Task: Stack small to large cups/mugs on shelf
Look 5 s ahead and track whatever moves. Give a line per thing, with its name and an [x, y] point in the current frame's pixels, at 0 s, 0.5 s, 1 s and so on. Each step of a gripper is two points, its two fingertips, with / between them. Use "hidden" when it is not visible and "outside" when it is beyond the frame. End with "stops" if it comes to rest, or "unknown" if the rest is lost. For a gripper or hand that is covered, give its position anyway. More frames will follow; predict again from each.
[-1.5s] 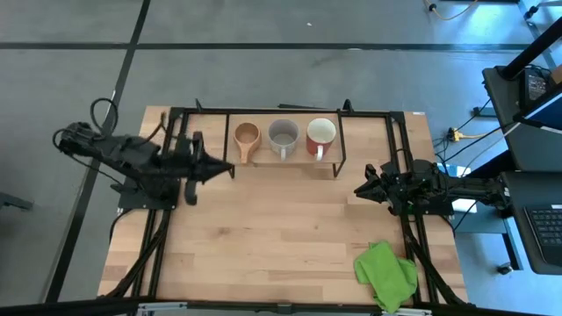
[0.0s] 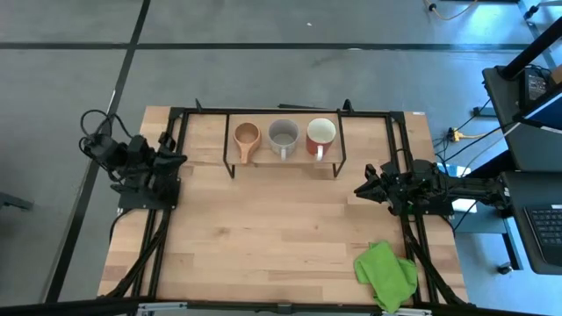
robot's left gripper: [188, 159]/[188, 159] [203, 182]/[202, 183] [171, 188]/[170, 189] [194, 203]/[193, 203] [210, 213]/[210, 214] stops

